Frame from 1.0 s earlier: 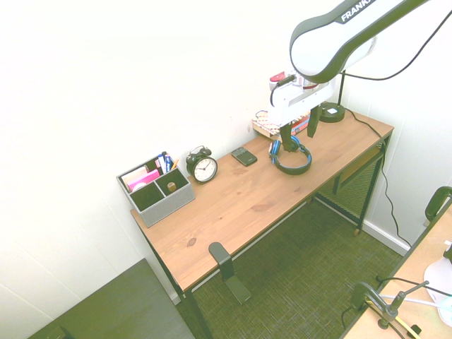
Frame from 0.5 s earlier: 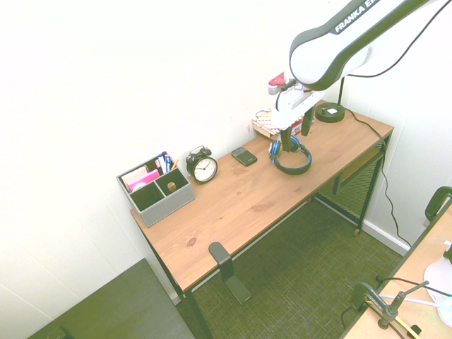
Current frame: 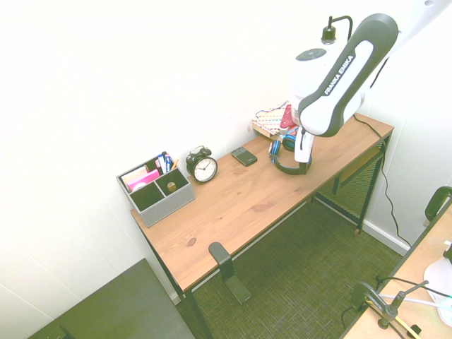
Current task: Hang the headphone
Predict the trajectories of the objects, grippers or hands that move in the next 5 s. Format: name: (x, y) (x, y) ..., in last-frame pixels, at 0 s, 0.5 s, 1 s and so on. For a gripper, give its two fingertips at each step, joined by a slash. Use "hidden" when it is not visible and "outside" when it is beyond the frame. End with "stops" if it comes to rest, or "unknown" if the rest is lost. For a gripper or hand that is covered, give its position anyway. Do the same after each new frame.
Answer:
black and blue headphones: (290, 155) (290, 155) (290, 155) (291, 155) (293, 153) (294, 145) (292, 146) (276, 210) (273, 258) (270, 283) (264, 284)
robot gripper: (302, 174)/(304, 155) (298, 177)/(300, 159) (289, 178)/(293, 161) (286, 174)/(290, 162) (287, 171)/(289, 167) (280, 163)/(283, 160) (267, 164)/(271, 162) (242, 226)/(247, 223) (239, 265)/(244, 262) (237, 282)/(242, 280) (233, 283)/(238, 281)

